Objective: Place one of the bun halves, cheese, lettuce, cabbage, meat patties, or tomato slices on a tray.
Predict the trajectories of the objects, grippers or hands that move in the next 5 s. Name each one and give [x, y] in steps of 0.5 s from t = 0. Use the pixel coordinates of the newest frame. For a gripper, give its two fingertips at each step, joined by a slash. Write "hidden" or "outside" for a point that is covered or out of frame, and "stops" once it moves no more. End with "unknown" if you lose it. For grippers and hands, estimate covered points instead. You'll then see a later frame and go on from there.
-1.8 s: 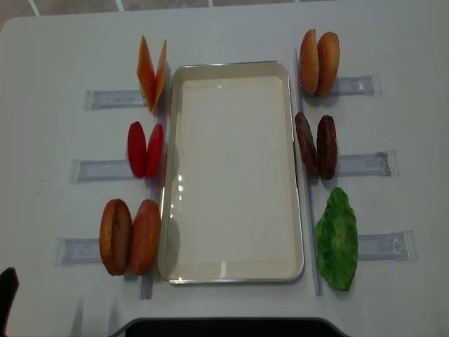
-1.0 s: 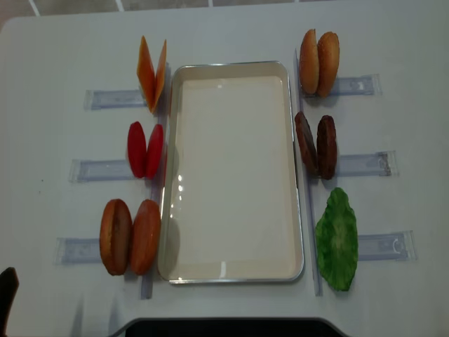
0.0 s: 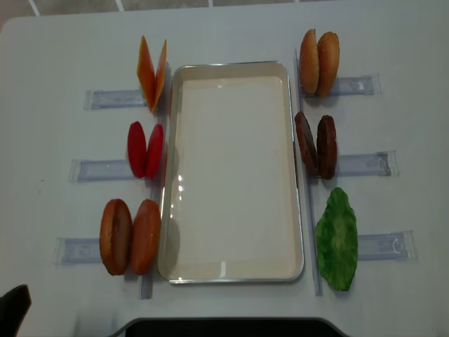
robot's left gripper: outside/[20, 283] [2, 296]/[45, 289] [5, 233]/[46, 225] [19, 215]/[59, 206] [33, 217]/[70, 205] [46, 218]/[84, 213] [103, 204]/[141, 198] [148, 222]/[185, 219] [138, 236]/[175, 233] [134, 237]/[167, 236] [141, 236]/[154, 236]

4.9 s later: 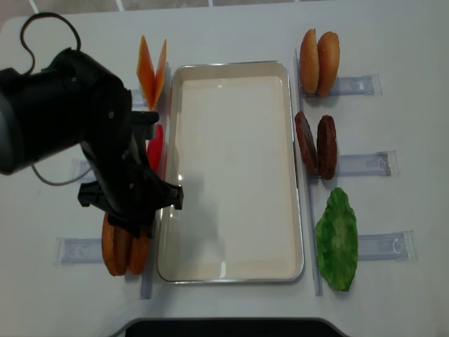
plain bun half: [141, 237] [150, 199] [159, 164] [179, 136] [220, 127] [238, 142] [243, 151] [242, 157] [235, 165] [232, 170] [229, 174]
robot's left gripper: [142, 236]/[156, 236] [144, 209]/[154, 209] [156, 171]/[166, 170] [174, 136]/[183, 135] [244, 126]/[252, 124] [254, 141]/[261, 139] [258, 152]/[265, 150] [256, 157]/[265, 155] [237, 171]/[263, 166] [201, 172]/[232, 169] [151, 124]/[193, 122]

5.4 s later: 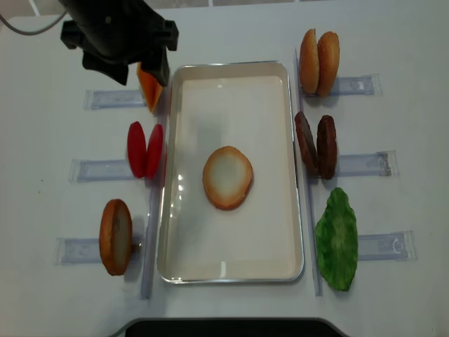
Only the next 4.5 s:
robot's left gripper: [128, 89]/[171, 88] outside/[40, 68] outside/[6, 135] outside/[38, 262] outside/[31, 263] outside/[21, 268] outside/[20, 268] outside/[16, 267] stops

